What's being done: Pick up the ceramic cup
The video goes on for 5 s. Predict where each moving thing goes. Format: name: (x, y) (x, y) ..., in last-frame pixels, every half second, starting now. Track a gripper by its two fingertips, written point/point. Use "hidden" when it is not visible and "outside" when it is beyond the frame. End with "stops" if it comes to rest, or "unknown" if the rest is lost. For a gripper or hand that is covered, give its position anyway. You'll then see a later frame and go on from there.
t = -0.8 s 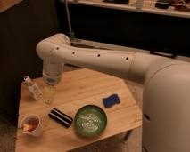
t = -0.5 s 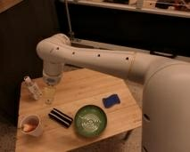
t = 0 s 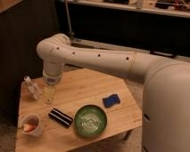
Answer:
robot gripper: (48, 103)/(50, 101) (48, 103)/(50, 101) (46, 101)/(48, 100) (42, 99)/(45, 98) (36, 98)/(39, 97) (41, 103)/(43, 102) (45, 108)/(47, 107) (37, 116)/(39, 115) (31, 122)/(34, 122) (28, 128)/(31, 127) (25, 131)/(28, 130)

